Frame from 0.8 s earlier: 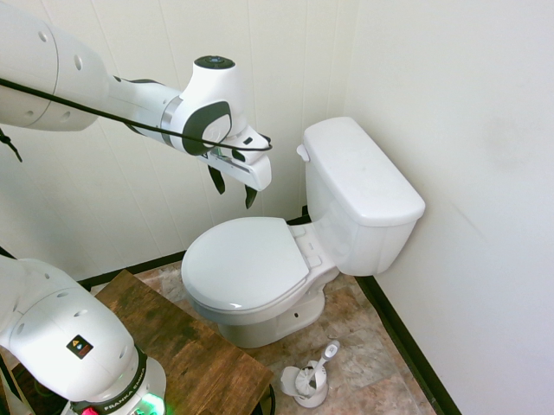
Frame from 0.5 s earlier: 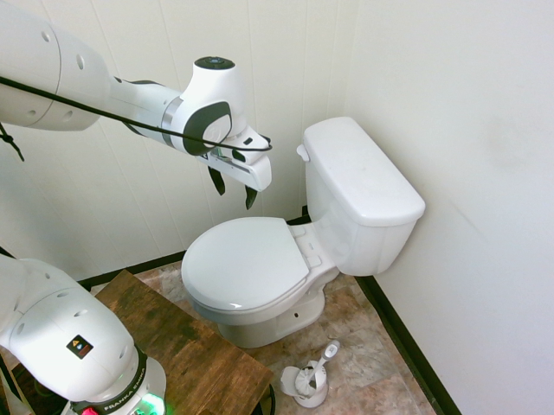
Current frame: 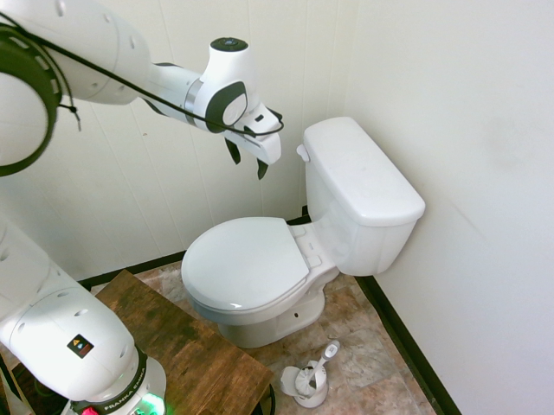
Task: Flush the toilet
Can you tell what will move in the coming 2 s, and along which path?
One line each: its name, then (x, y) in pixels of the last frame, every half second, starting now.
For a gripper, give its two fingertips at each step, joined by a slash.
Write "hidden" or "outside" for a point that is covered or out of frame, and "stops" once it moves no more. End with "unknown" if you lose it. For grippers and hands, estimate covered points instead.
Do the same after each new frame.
robot gripper: (237, 164)/(260, 179) (264, 144)/(280, 158) (280, 136)/(289, 145) (297, 142)/(300, 144) (299, 144)/(301, 146)

